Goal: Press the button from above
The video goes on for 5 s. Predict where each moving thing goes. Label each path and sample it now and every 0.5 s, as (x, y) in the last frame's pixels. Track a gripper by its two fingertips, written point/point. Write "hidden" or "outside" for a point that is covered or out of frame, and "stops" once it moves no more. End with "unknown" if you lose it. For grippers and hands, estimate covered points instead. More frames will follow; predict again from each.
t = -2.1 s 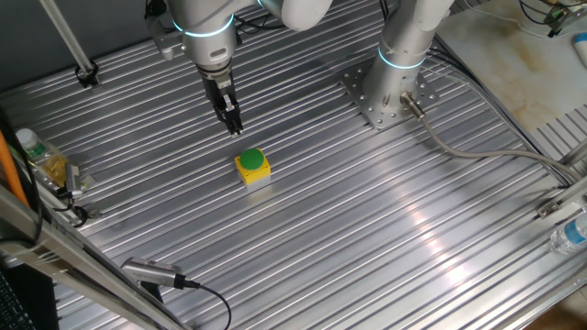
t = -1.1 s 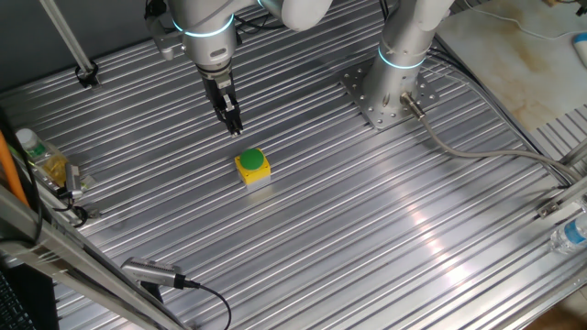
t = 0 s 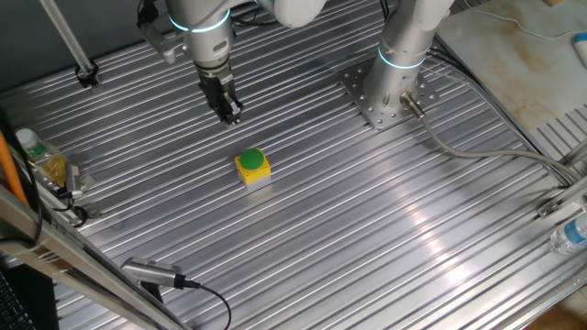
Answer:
robot gripper: (230, 126)/(236, 124) (227, 125)/(231, 123) (227, 127)/(232, 126) (225, 132)/(230, 130) (222, 138)/(227, 136) (224, 136)/(228, 134) stops

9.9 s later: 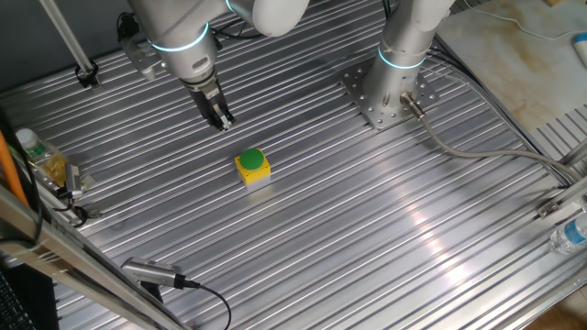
robot gripper: (222, 133)/(227, 131) (221, 132)/(226, 130) (221, 132)/(226, 130) (219, 130)/(223, 128) (224, 129)/(229, 127) (235, 132)/(240, 130) (246, 137)/(250, 135) (251, 140)/(256, 138) (252, 140)/(257, 138) (251, 142)/(255, 140) (247, 145)/(251, 144)

